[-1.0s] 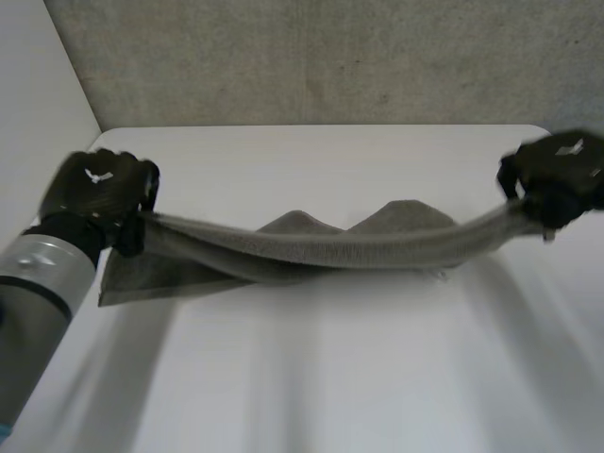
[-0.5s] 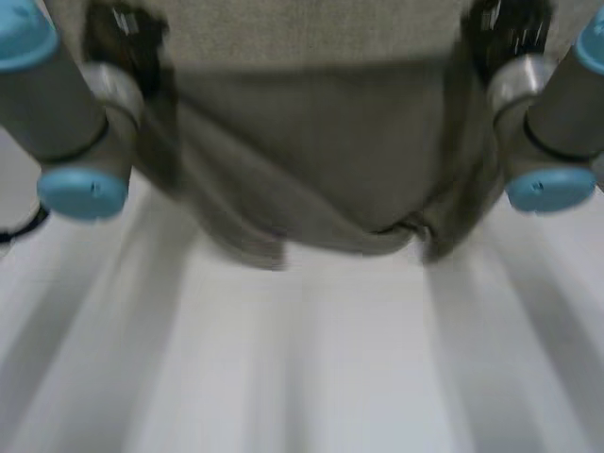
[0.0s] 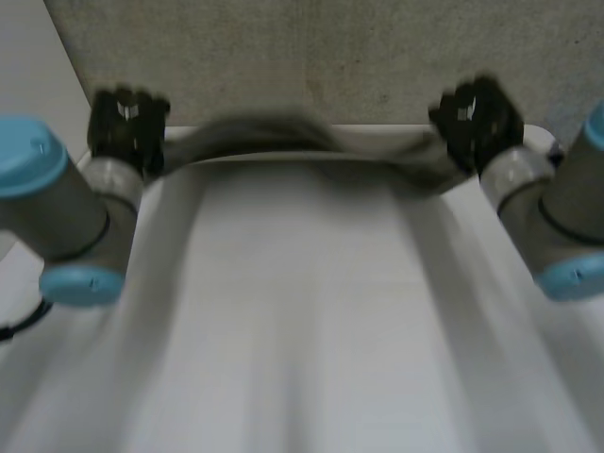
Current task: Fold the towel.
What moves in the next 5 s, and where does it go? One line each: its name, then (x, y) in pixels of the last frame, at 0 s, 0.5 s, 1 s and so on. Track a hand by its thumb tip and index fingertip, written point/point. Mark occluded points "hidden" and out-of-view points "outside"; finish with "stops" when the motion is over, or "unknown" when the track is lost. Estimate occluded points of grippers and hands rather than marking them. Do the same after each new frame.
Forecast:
grey towel: (307, 151) (310, 229) (312, 223) (316, 221) (320, 226) (325, 230) (322, 238) (319, 240) (385, 246) (382, 248) (359, 249)
left robot hand: (157, 167)/(161, 143) (171, 282)/(179, 259) (163, 279)/(171, 255) (163, 264)/(170, 240) (174, 232)/(181, 209) (185, 200)/(191, 178) (176, 218)/(187, 153) (180, 279)/(187, 193) (181, 288)/(186, 200) (196, 286)/(205, 196) (217, 285)/(230, 193)
right robot hand: (460, 160)/(443, 135) (462, 294)/(447, 275) (482, 280)/(470, 259) (488, 257)/(477, 237) (473, 222)/(461, 203) (458, 187)/(446, 169) (464, 219)/(439, 168) (472, 260)/(454, 223) (572, 233)/(557, 207) (546, 243)/(531, 219) (483, 267)/(468, 243)

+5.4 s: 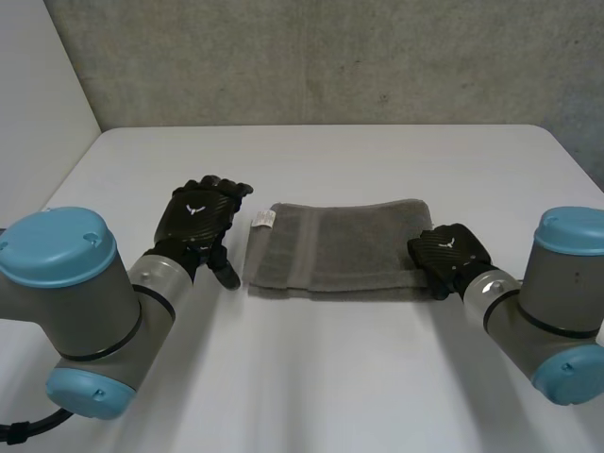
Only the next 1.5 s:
grey towel: (340, 250) (346, 258) (353, 267) (357, 272)
left robot hand: (233, 284)/(249, 190) (265, 287)/(284, 194) (298, 290)/(320, 198) (317, 292)/(341, 200)
right robot hand: (433, 286)/(417, 262) (420, 290)/(399, 249) (408, 295)/(380, 235) (400, 297)/(369, 226)

